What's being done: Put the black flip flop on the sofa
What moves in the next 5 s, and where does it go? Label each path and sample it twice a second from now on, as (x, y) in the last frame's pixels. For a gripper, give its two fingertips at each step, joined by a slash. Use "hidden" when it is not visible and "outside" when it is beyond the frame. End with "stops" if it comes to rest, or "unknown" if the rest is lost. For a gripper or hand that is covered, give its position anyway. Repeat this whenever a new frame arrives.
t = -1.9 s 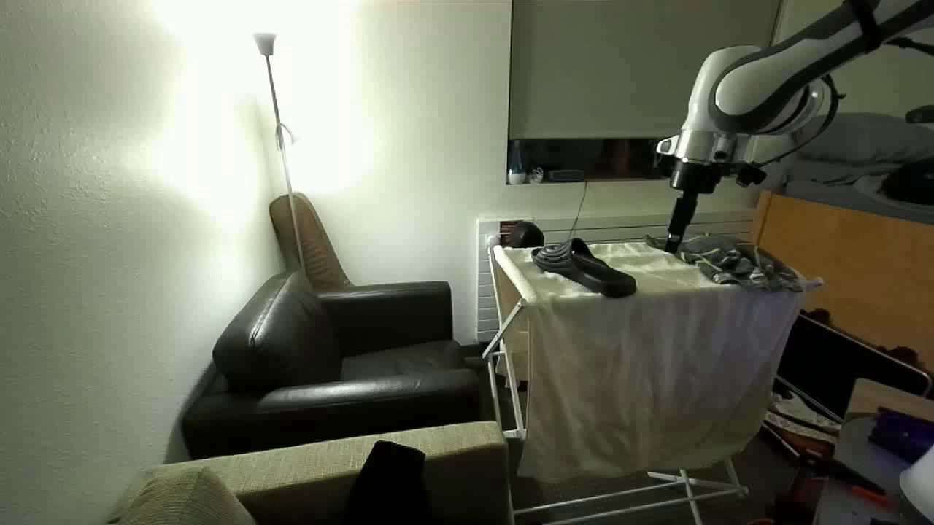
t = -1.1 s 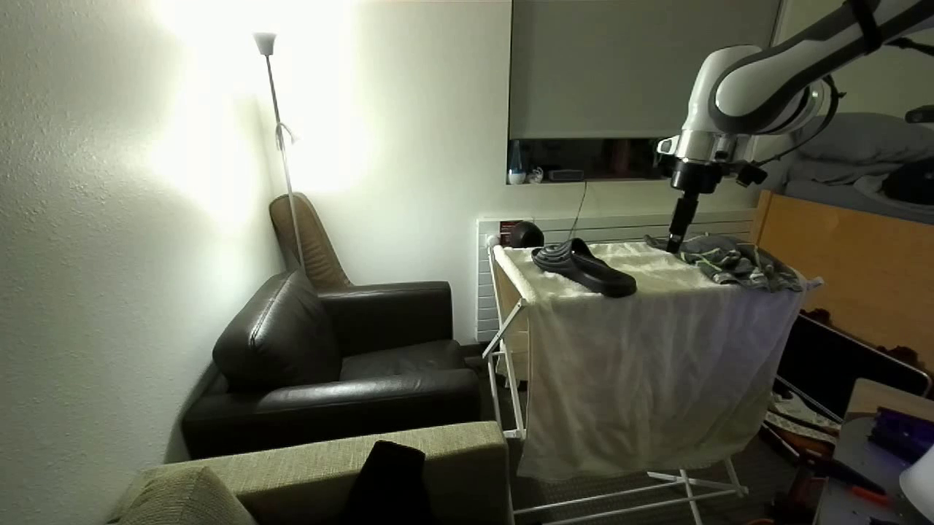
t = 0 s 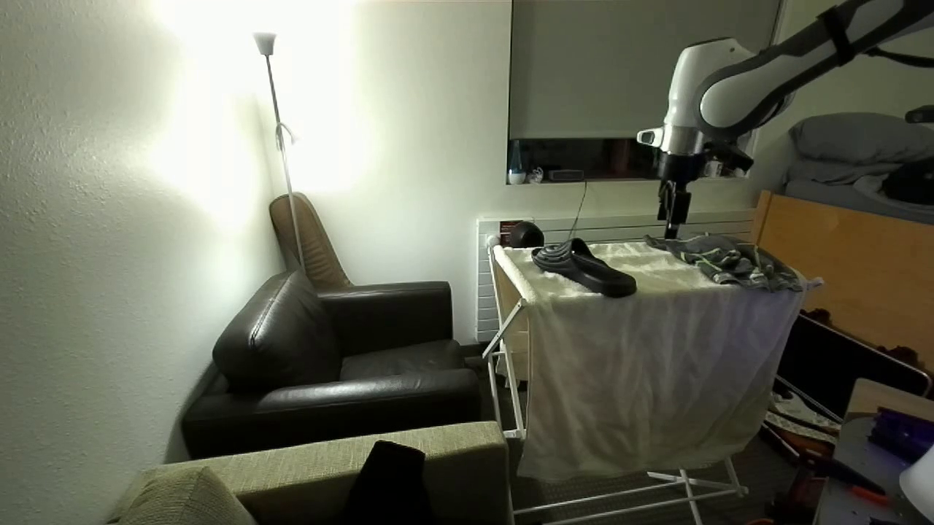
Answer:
gripper: (663, 220)/(669, 238) (651, 210)/(661, 232) (636, 199)/(639, 221) (598, 188)/(598, 208) (563, 183)/(566, 203) (555, 201)/(564, 219) (579, 218)/(596, 232) (595, 225)/(617, 240) (598, 224)/(620, 243) (594, 218)/(613, 239) (582, 222)/(598, 245)

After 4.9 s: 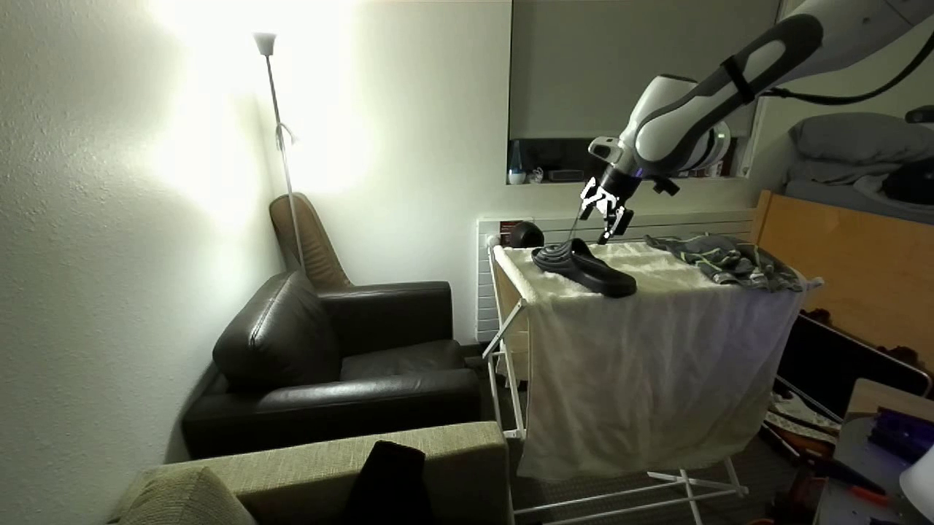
black flip flop: (582, 268) (583, 268) (585, 266) (587, 264) (605, 258) (628, 245) (609, 220) (581, 192) (549, 173) (526, 161) (514, 156)
gripper: (583, 220)/(600, 243) (576, 237)/(592, 261) (576, 238)/(592, 264) (580, 248)/(588, 262) (595, 249)/(596, 252) (617, 241)/(617, 243) (615, 214)/(615, 216) (576, 190)/(576, 192) (541, 170)/(541, 172) (515, 160)/(515, 162) (519, 160)/(519, 161)

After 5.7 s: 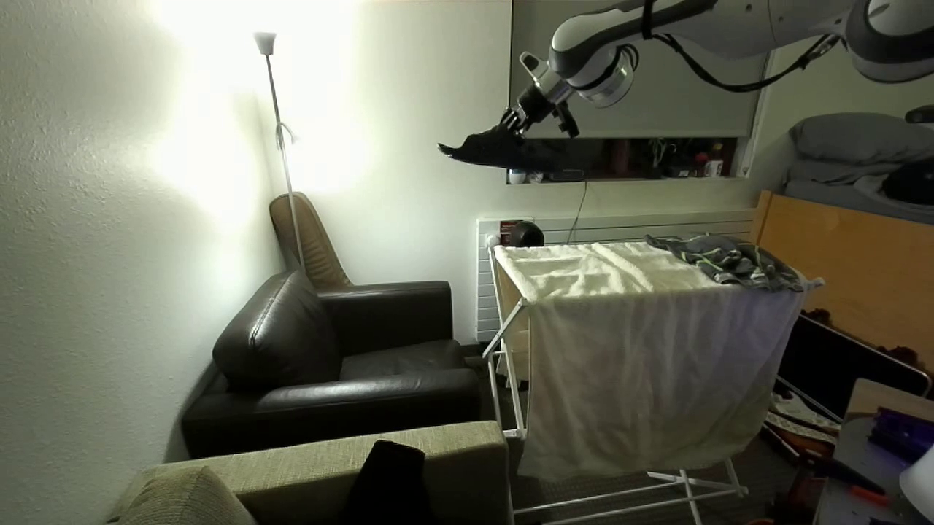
black flip flop: (499, 150) (453, 132) (419, 96) (410, 74) (409, 79) (409, 83) (409, 88) (411, 94) (414, 100) stops
gripper: (489, 151)/(490, 153) (440, 127)/(440, 130) (403, 88)/(404, 90) (394, 70)/(395, 73) (389, 73)/(391, 76) (390, 80)/(392, 83) (389, 80)/(391, 83) (390, 85)/(392, 88) (391, 89)/(394, 93) (390, 94)/(393, 97) (393, 85)/(397, 89)

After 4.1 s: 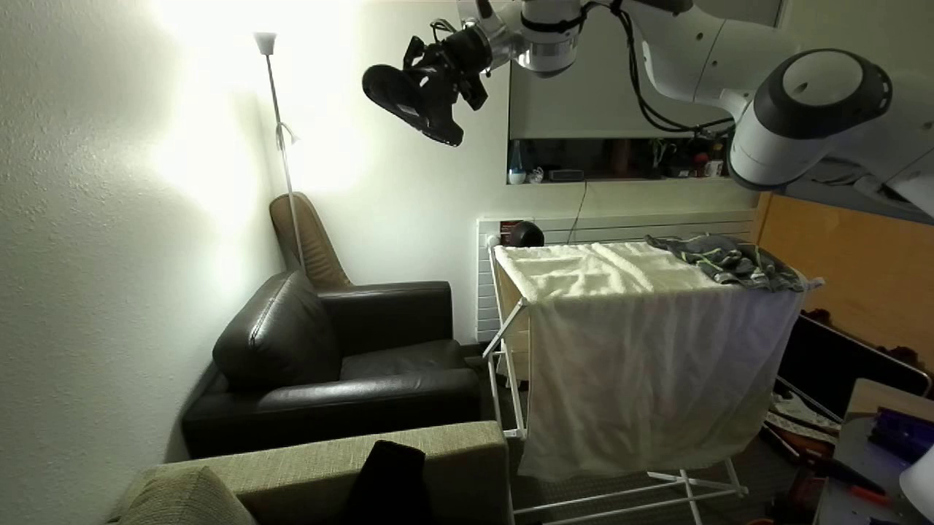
black flip flop: (414, 102) (417, 99) (419, 96) (421, 94) (425, 95) (433, 102) (441, 108) stops

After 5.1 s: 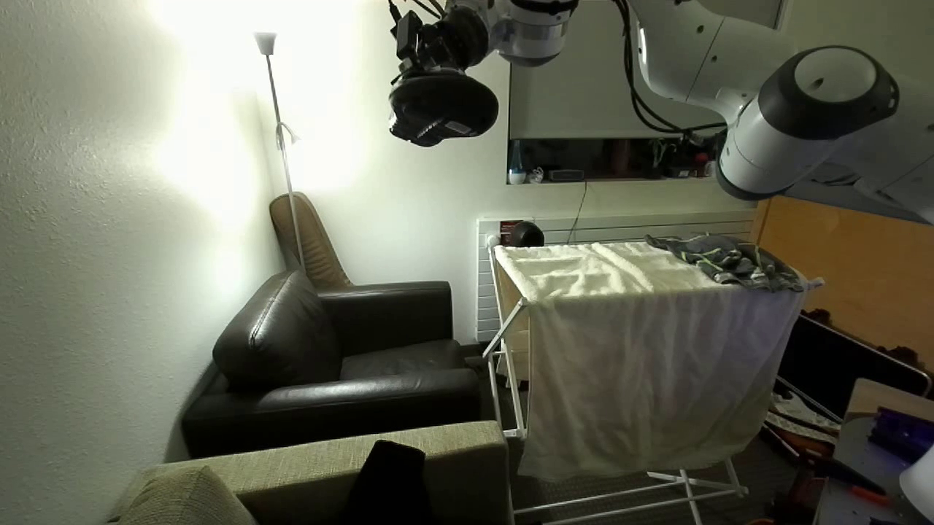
black flip flop: (442, 108) (440, 124) (438, 142) (440, 170) (434, 188) (402, 182) (380, 187) (389, 205) (387, 212) (385, 230) hidden
gripper: (399, 87)/(403, 92) (393, 100)/(397, 106) (382, 125)/(387, 130) (388, 150)/(394, 155) (385, 197)/(390, 202) (335, 159)/(341, 165) (336, 179)/(341, 183) (344, 192)/(349, 196) (344, 192)/(349, 196) (338, 197)/(360, 215) (313, 221)/(363, 251)

